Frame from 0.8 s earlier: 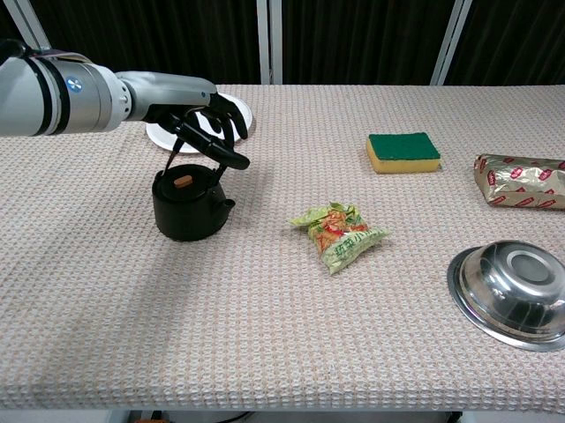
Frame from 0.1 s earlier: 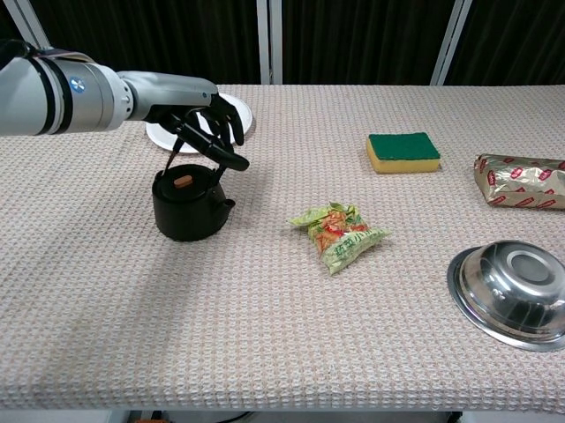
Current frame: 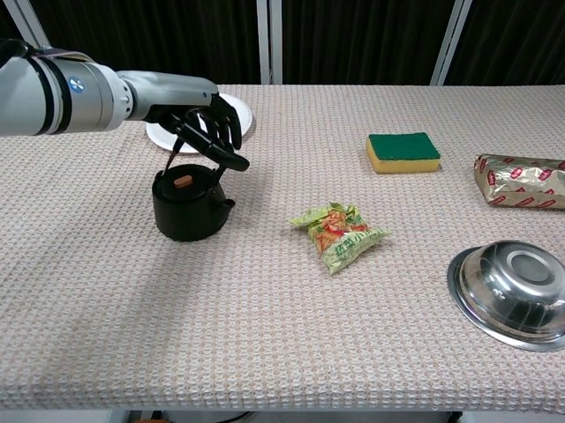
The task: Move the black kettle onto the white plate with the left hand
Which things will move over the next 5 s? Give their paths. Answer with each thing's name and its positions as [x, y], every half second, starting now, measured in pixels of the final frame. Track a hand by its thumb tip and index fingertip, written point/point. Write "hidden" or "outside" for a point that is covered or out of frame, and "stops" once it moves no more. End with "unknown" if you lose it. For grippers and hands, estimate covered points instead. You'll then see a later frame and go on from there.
black kettle: [191, 196] [184, 200] [180, 204] [181, 204] [181, 204] [178, 201] [176, 186] [186, 156] [171, 156] [172, 152] [169, 129]
left robot hand: [246, 165]/[237, 147] [242, 167]/[208, 154] [241, 162]/[180, 160] [250, 139]/[165, 159] [242, 139]/[153, 151] [233, 135]/[143, 144] [230, 115]/[139, 127] [233, 126]/[165, 99] [225, 129]/[168, 93] [219, 106]/[166, 88] [206, 107]/[168, 82]

